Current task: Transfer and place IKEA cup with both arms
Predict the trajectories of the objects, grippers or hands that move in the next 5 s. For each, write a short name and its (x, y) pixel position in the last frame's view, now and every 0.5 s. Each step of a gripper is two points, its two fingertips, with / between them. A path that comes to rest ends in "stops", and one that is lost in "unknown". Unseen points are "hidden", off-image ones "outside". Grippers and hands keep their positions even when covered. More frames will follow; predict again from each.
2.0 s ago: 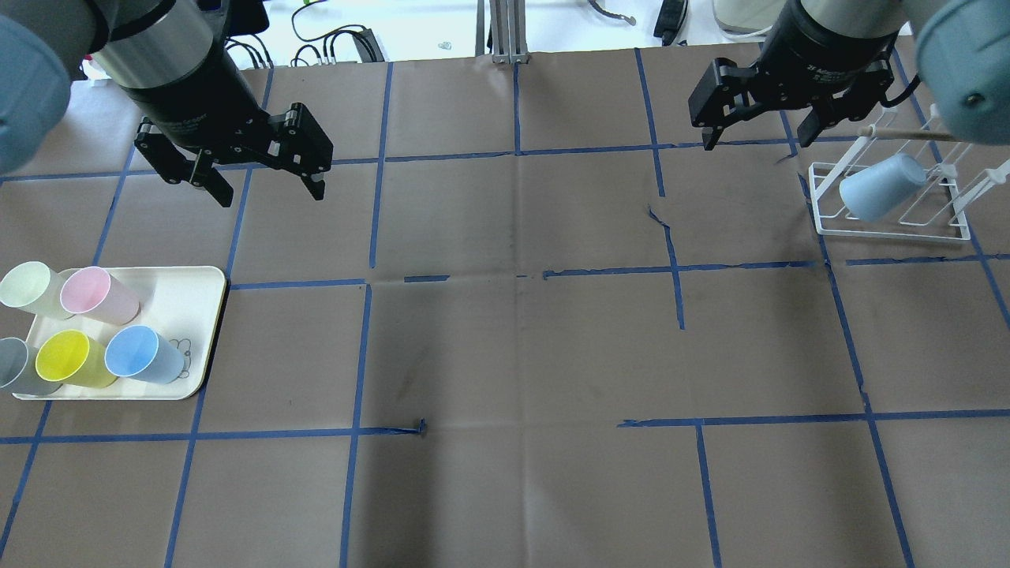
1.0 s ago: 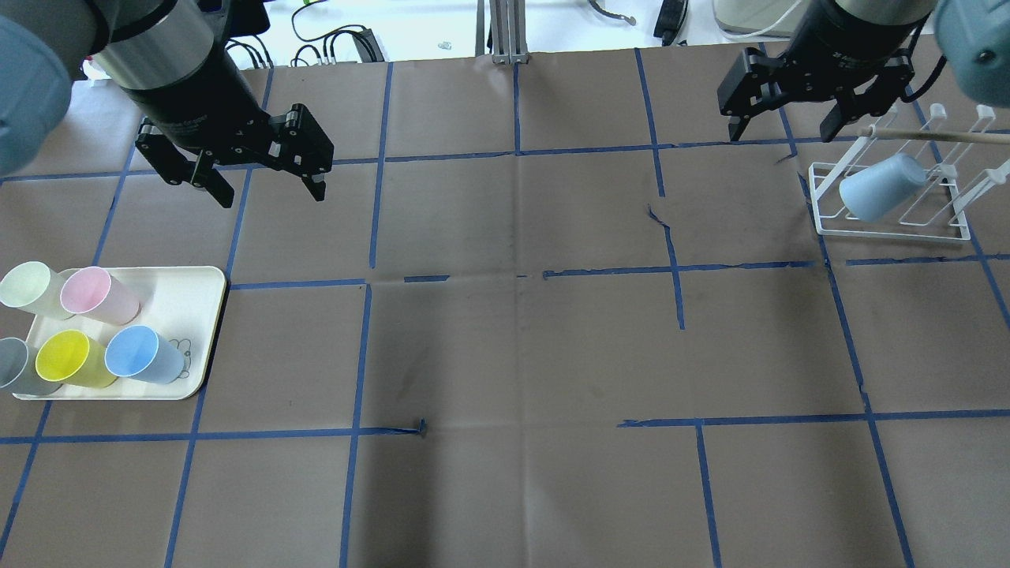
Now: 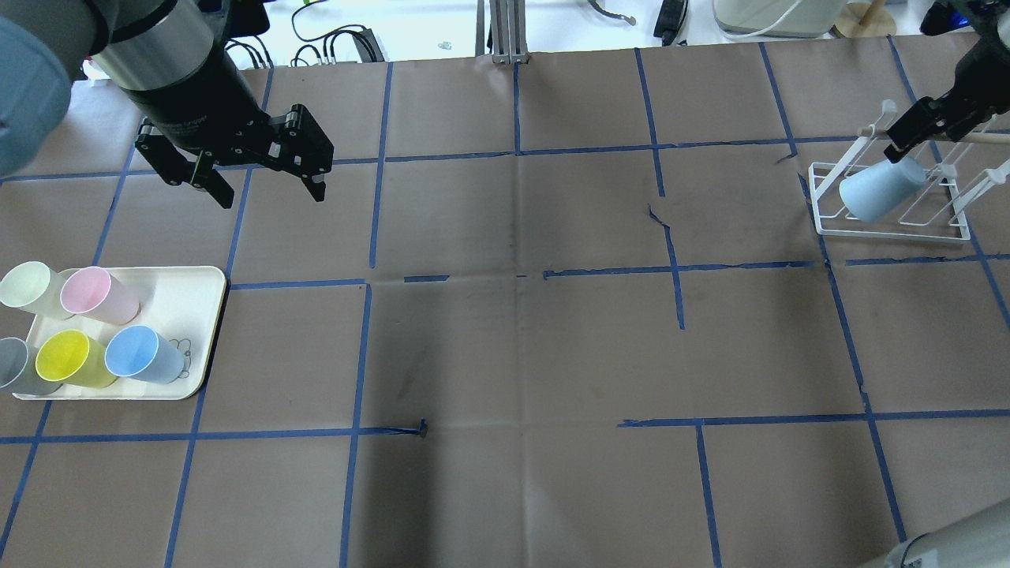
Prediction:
light blue cup: (882, 186) (882, 186) (880, 185) (878, 185) (876, 186) (881, 182) (887, 177) (906, 161) (932, 136) (845, 130) (737, 126)
robot's right gripper: (890, 153)/(947, 134) (877, 166)/(929, 147) (862, 170)/(911, 154) (868, 175)/(917, 161) (861, 185)/(909, 173) (861, 183)/(906, 172) (872, 177)/(908, 168) (896, 156)/(936, 145) (925, 127)/(971, 112) (851, 124)/(887, 127) (752, 108)/(769, 143)

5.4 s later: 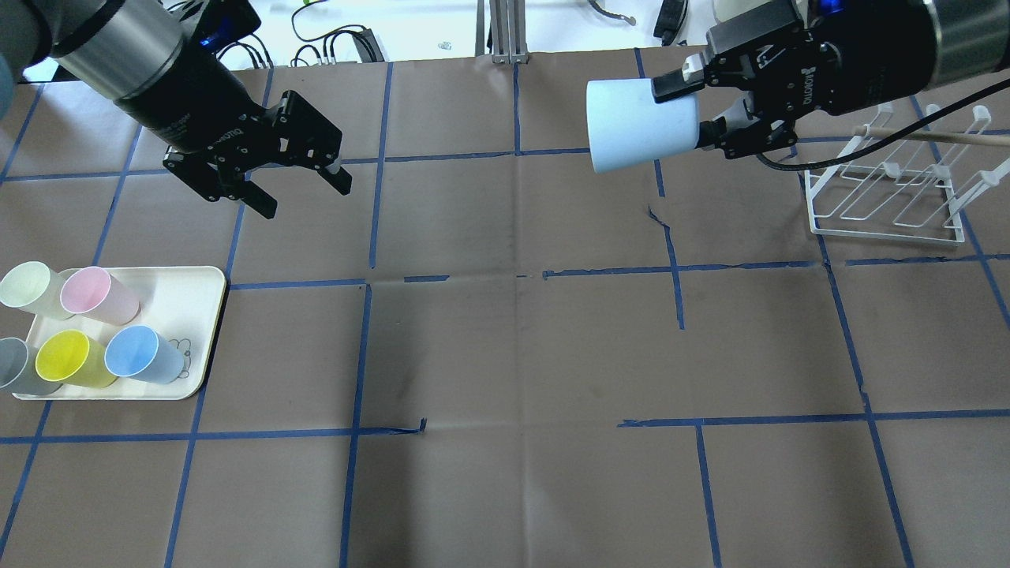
light blue cup: (642, 123) (587, 122) (560, 124) (547, 126) (547, 125) (548, 125) (548, 125) (545, 122) (540, 118) (525, 131) (437, 190)
robot's left gripper: (277, 211)/(345, 189) (313, 217)/(362, 167) (381, 182)/(406, 106) (418, 115)/(419, 16) (442, 98)/(444, 3) (477, 110)/(484, 22) (501, 113)/(511, 36) (526, 97)/(531, 69) (526, 83)/(527, 79) (522, 80)/(523, 77) (451, 174)/(452, 172)
robot's right gripper: (650, 93)/(663, 140) (593, 95)/(604, 144) (564, 95)/(575, 146) (556, 98)/(568, 149) (558, 97)/(569, 148) (558, 96)/(570, 148) (558, 96)/(570, 147) (558, 96)/(570, 147) (558, 93)/(570, 147) (572, 68)/(587, 147) (640, 62)/(649, 138)

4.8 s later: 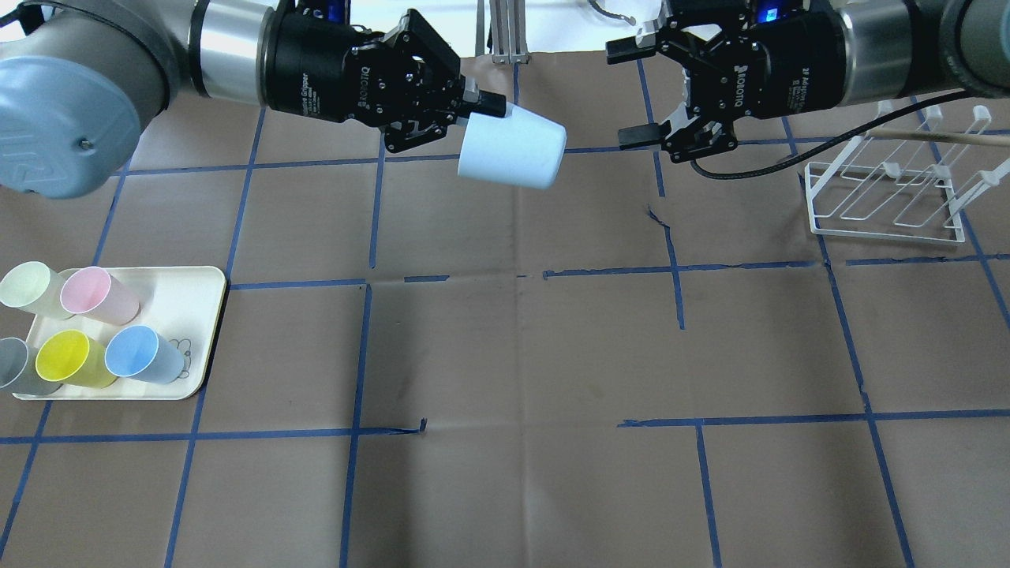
light blue cup: (511, 147) (357, 236) (241, 259) (160, 240) (139, 256) (153, 286) (159, 290) (165, 291) stops
robot's left gripper: (501, 115)/(502, 112) (378, 230)/(380, 229) (247, 245)/(250, 245) (184, 230)/(186, 230) (157, 247)/(159, 248) (168, 279)/(169, 279) (178, 282)/(183, 284) (156, 269)/(194, 281) (137, 227)/(190, 242) (209, 180)/(279, 192) (275, 176)/(353, 186)
robot's right gripper: (604, 57)/(615, 136) (661, 99)/(686, 162) (648, 153)/(712, 180) (666, 162)/(743, 168) (680, 151)/(759, 156) (687, 141)/(769, 146) stops

